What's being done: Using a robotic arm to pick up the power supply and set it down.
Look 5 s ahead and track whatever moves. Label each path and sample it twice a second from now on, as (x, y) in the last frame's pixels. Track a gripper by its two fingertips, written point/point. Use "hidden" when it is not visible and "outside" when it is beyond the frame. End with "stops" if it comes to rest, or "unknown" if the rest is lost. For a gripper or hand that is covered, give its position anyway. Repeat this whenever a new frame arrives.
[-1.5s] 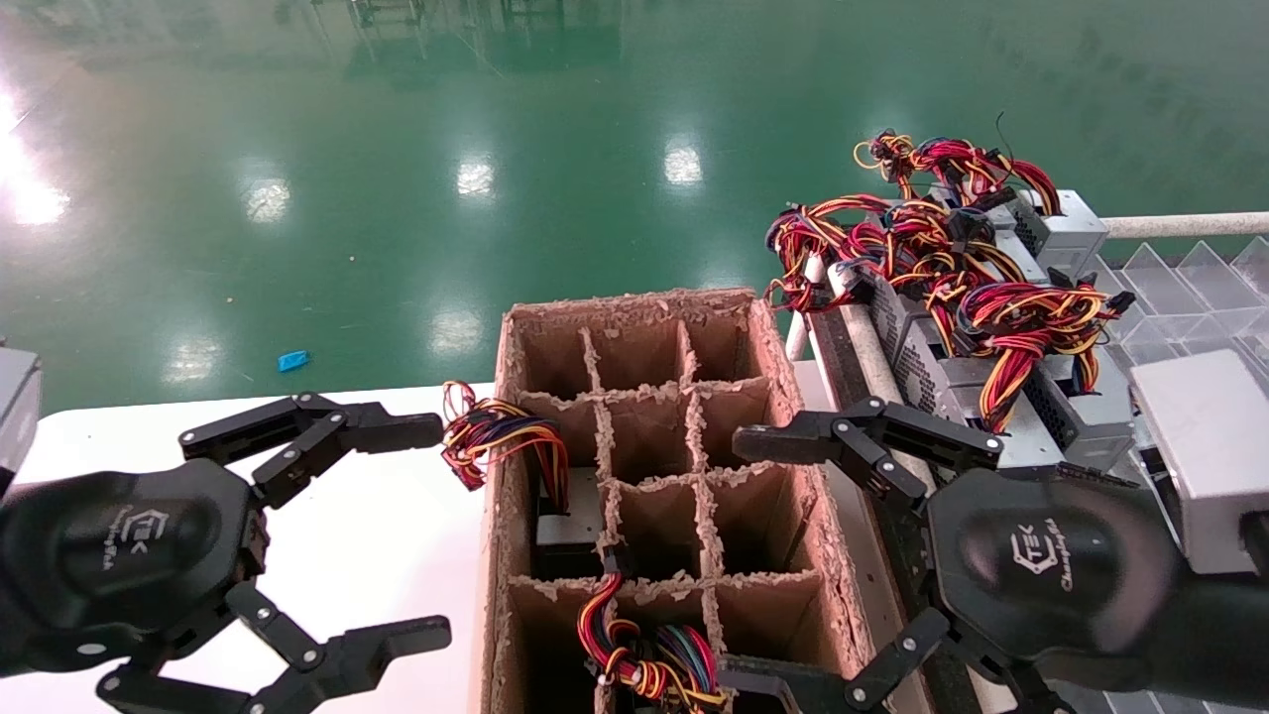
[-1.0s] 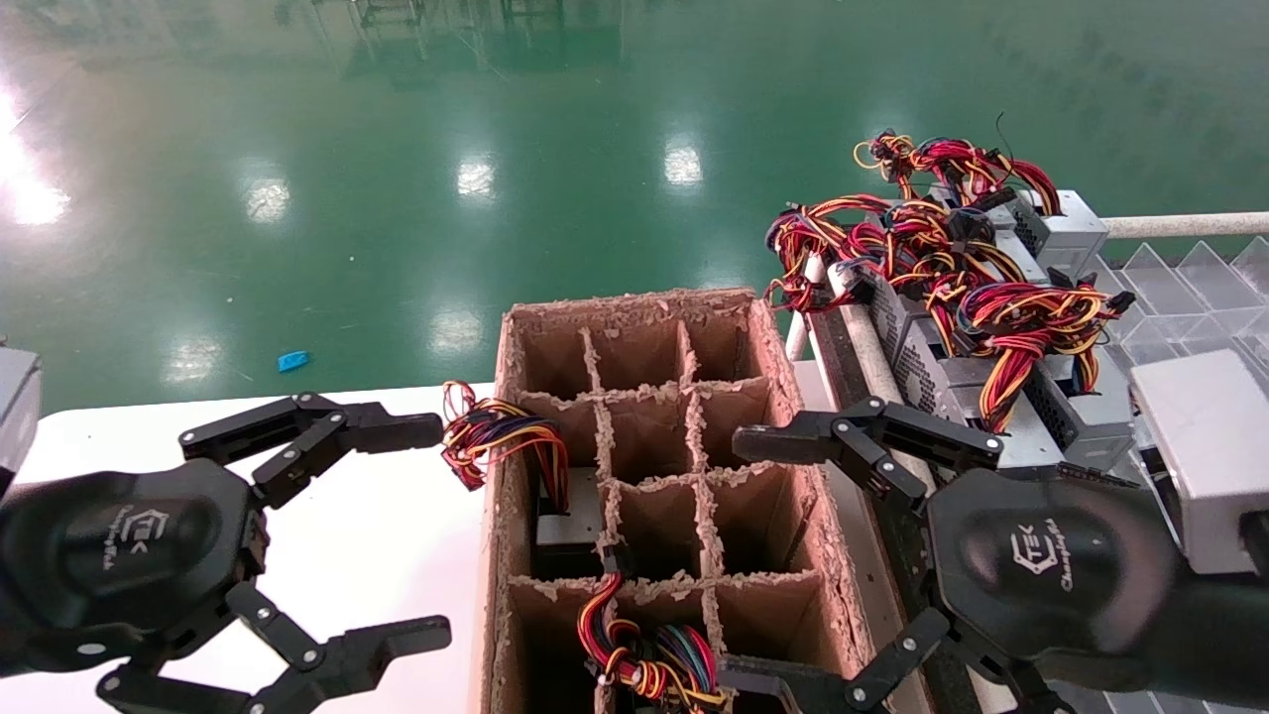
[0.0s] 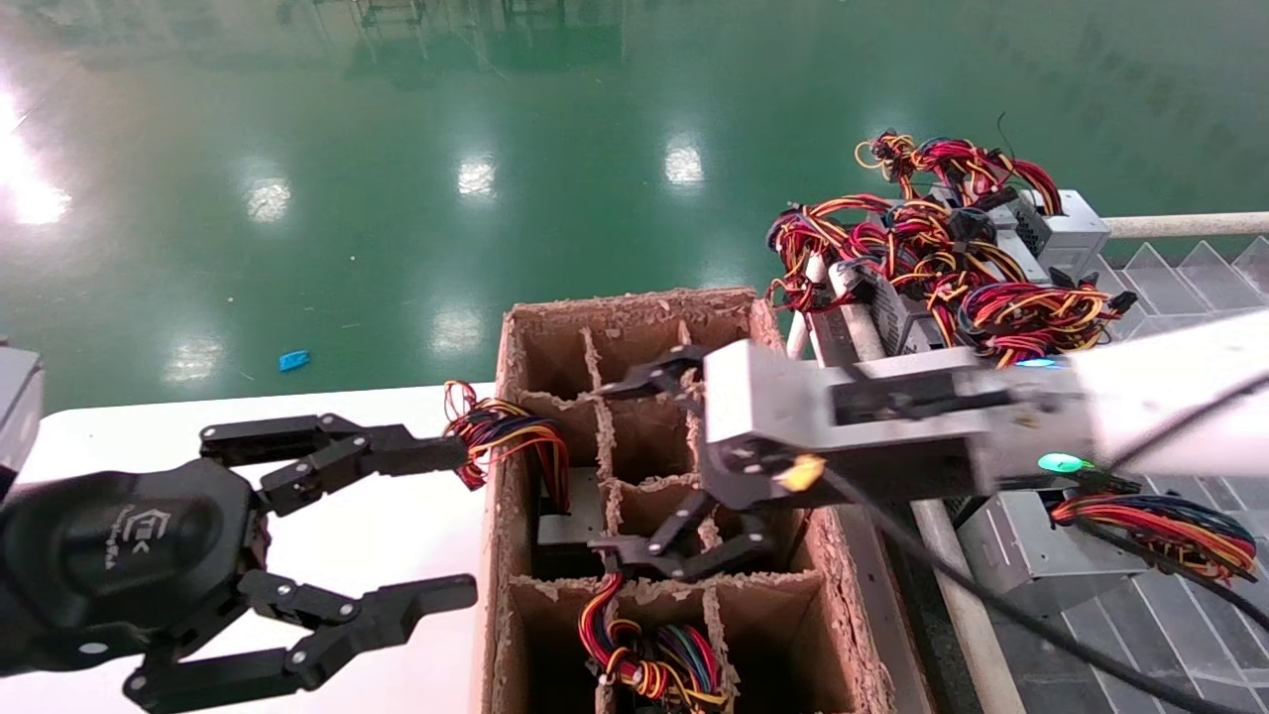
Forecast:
grey power supply with coloured cables: (555, 504) (555, 504) (555, 504) (555, 504) (554, 499) (552, 468) (564, 375) (602, 232) (750, 185) (972, 202) (1195, 219)
robot's left gripper: (463, 600)/(459, 453) (479, 554)/(476, 488) (482, 527)/(481, 511) stops
robot's right gripper: (616, 525)/(623, 410) (566, 499)/(564, 399) (552, 480)/(549, 400) (547, 459)/(545, 418) (539, 437)/(538, 424) (526, 369)/(526, 364) (555, 248)/(554, 242) (605, 64)/(604, 57) outside outside outside

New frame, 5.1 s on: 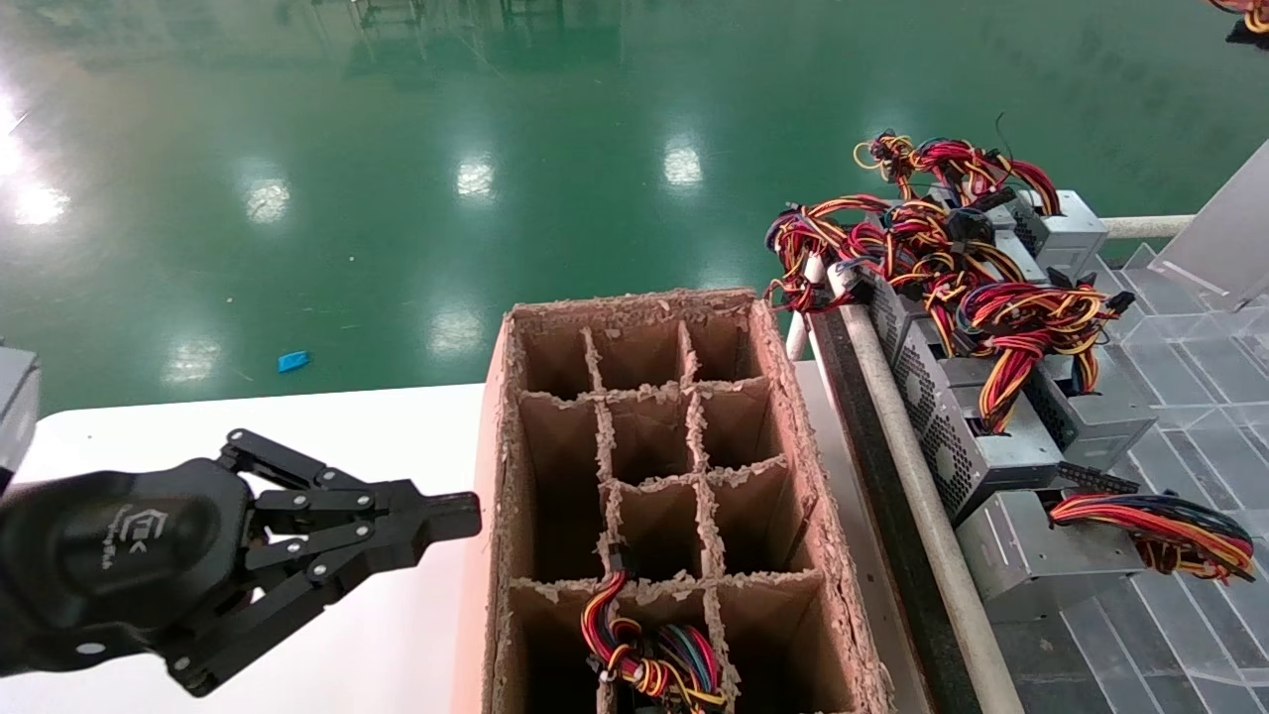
grey power supply with coloured cables: (1239, 222) (1185, 249) (1130, 276) (1135, 283) (1135, 290) (1121, 294) (1106, 298) stops
robot's right gripper: outside outside (1230, 148)/(1232, 142) (1143, 154)/(1145, 149) (1181, 170)/(1183, 165) (1193, 168)/(1196, 163) (1147, 199)/(1149, 194) (1141, 223)/(1147, 211) (1126, 211)/(1151, 165) (1083, 196)/(1139, 105) (996, 250)/(1047, 148)

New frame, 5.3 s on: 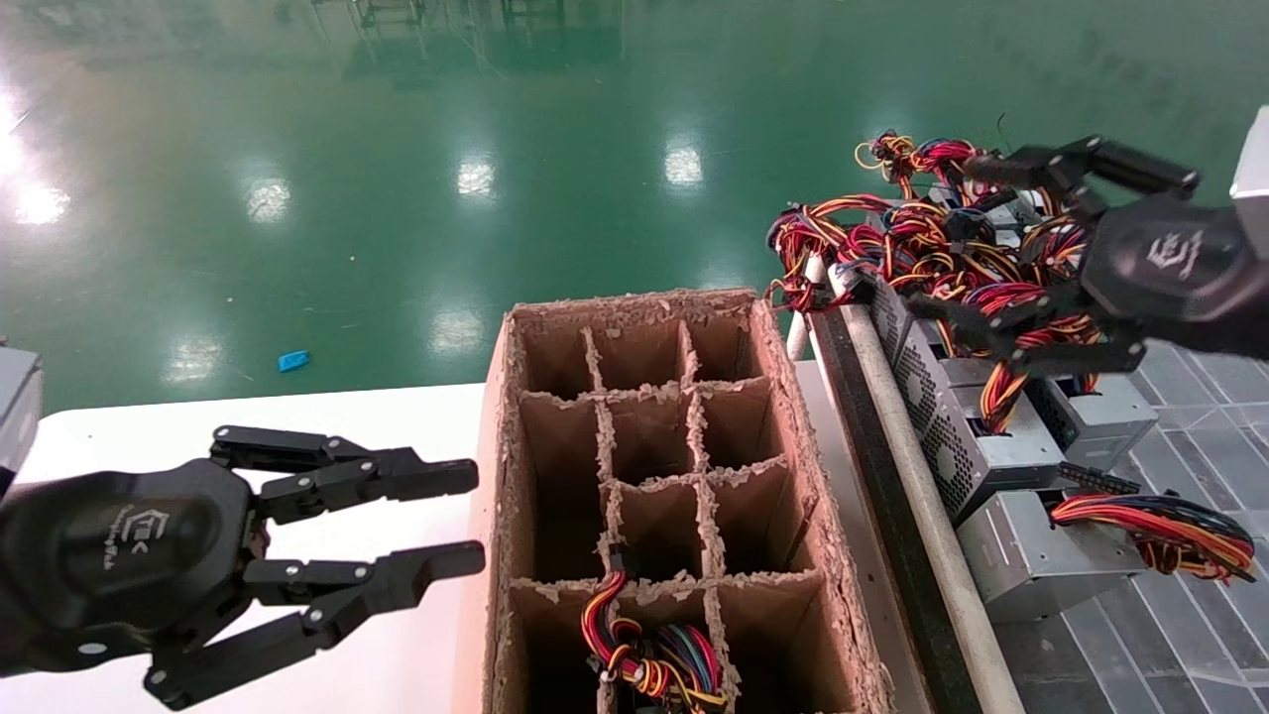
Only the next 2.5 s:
robot's left gripper: (480, 542)/(478, 497) (469, 587)/(465, 463) (451, 623)/(447, 440) (445, 631)/(442, 435) stops
robot's right gripper: (938, 298)/(982, 192) (844, 419)/(873, 299) (766, 620)/(776, 451) (754, 673)/(759, 487) (757, 655)/(765, 475) (758, 650)/(766, 472)

